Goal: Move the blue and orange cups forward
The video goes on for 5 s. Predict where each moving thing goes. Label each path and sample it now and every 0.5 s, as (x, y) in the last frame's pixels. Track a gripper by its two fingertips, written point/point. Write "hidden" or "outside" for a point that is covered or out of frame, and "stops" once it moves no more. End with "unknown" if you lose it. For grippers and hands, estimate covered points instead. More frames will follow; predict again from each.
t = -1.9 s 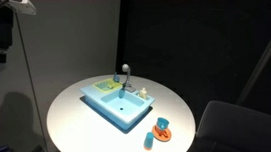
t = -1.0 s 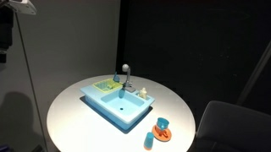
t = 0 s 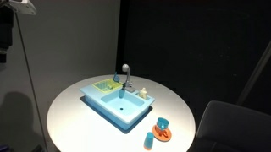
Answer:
gripper: outside outside outside outside outside (15, 62)/(4, 64) (38, 59)/(27, 60) (55, 59)/(46, 57) (57, 70)/(55, 62) (67, 77)/(66, 67) (67, 77)/(66, 68)

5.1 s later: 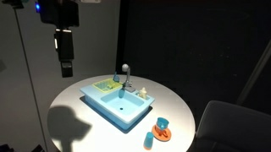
gripper: (67, 77)/(65, 68) (82, 74)/(78, 65) (111, 76)/(102, 65) (138, 91)/(125, 78) (157, 102)/(140, 89) (160, 109)/(144, 96) (159, 112)/(144, 98) (157, 120)/(143, 105) (157, 119)/(143, 105) (156, 114)/(141, 101) (163, 125)/(147, 110)

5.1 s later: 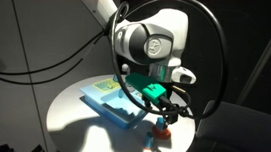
stacked blue and orange tumblers: (149, 141) (149, 141) (149, 141) (149, 141) (149, 141) (149, 141) (148, 142) (147, 142) (146, 142) (143, 143) (138, 144)
gripper: (164, 128)/(148, 113) (161, 137)/(146, 122) (159, 143)/(144, 127) (158, 145)/(144, 129) (159, 141)/(145, 127) (159, 142)/(145, 128) (156, 145)/(145, 134) (153, 144)/(147, 138) (152, 143)/(146, 137) (146, 143)/(141, 137) (139, 146)/(133, 139)

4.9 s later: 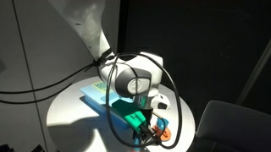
stacked blue and orange tumblers: (138, 144) (135, 144) (132, 146) (128, 148) stops
gripper: (141, 145)/(135, 139) (138, 145)/(132, 139) (136, 146)/(130, 140) (131, 149)/(125, 143) outside/(121, 141) outside/(120, 138) (135, 150)/(121, 134) (132, 136)/(120, 120) (123, 113)/(110, 100) (110, 91)/(97, 84) (97, 86)/(85, 80)

